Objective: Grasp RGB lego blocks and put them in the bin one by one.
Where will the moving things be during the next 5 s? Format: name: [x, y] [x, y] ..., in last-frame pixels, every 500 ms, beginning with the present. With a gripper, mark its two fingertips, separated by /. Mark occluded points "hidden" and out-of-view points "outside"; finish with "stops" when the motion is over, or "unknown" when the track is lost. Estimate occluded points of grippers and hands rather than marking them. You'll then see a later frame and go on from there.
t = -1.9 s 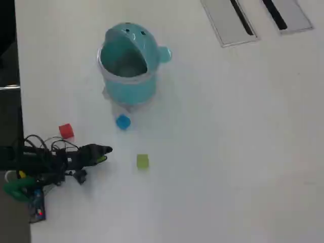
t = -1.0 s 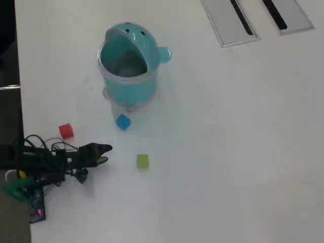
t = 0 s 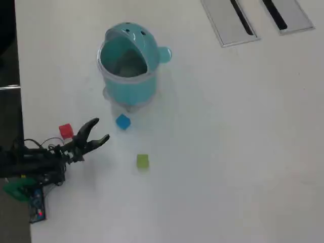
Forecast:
gripper: [101, 123]/[106, 132] [91, 113]/[98, 121] [89, 111]/[96, 119] [75, 106]/[85, 111] [68, 110]/[78, 111] [59, 118]/[69, 117] [60, 128]/[70, 125] [64, 138]/[72, 135] [69, 134]/[72, 134] [66, 134]/[74, 132] [68, 131]/[76, 129]

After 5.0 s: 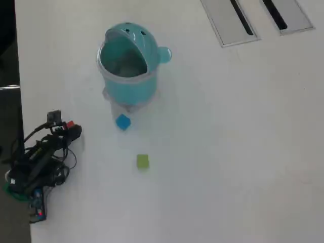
red block: [69, 128] [68, 128] [69, 127] [66, 110] [75, 79] [92, 61] [116, 57] hidden hidden hidden hidden
gripper: [68, 131]/[76, 129] [66, 128]/[74, 126] [69, 130]/[74, 129] [65, 119]/[71, 118] [71, 64]/[78, 67] [97, 53]/[103, 56] [115, 53]/[120, 57] [113, 53]/[120, 57] [112, 55]/[121, 61] [120, 75]/[128, 82] [128, 101]/[133, 109]

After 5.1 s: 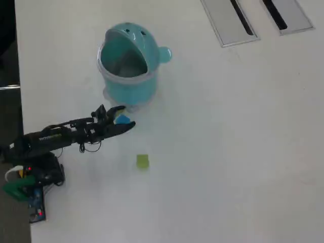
green block: [143, 161] [143, 161] [143, 161] [142, 162] [142, 154] [137, 137] [124, 105] [111, 73] [102, 52] hidden hidden
gripper: [129, 110]/[134, 119] [130, 134]/[133, 143] [135, 150]/[137, 159] [143, 159]/[145, 168] [149, 152]/[150, 157] [147, 137]/[149, 143] [122, 91]/[125, 96] [100, 50]/[105, 53] [106, 40]/[111, 42] [107, 47]/[114, 49] [104, 56]/[112, 59]

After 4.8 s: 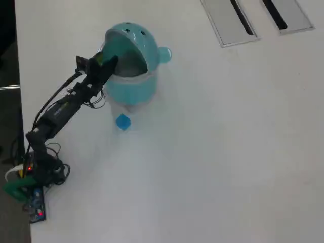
blue block: [123, 122] [123, 122] [123, 122] [123, 122] [123, 122] [123, 122] [122, 124] [121, 127] [120, 131] [120, 132] [118, 126]
gripper: [106, 52]/[113, 54] [101, 61]/[109, 64] [93, 80]/[101, 82] [95, 95]/[103, 98] [109, 108]/[115, 112] [114, 117]/[120, 121] [121, 117]/[128, 121] [122, 117]/[128, 122] [117, 125]/[123, 129] [119, 130]/[125, 134] [119, 133]/[124, 135]

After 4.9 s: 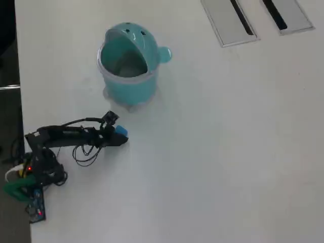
blue block: [120, 133] [108, 100] [96, 67] [98, 47] hidden hidden hidden hidden hidden hidden hidden
gripper: [119, 133]/[124, 137] [111, 111]/[115, 112] [96, 66]/[101, 68] [97, 43]/[103, 44] [118, 48]/[126, 52] [113, 50]/[122, 55] [100, 54]/[110, 62] [88, 65]/[97, 74] [105, 89]/[110, 98] [109, 120]/[113, 126] [106, 128]/[110, 134]

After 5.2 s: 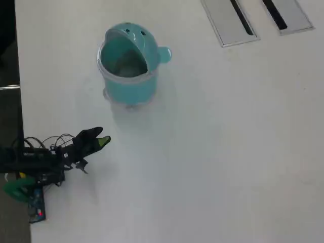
gripper: [105, 129]/[109, 135] [104, 132]/[109, 137] [112, 142]/[111, 149] [112, 151]/[108, 158] [111, 152]/[107, 159] stops

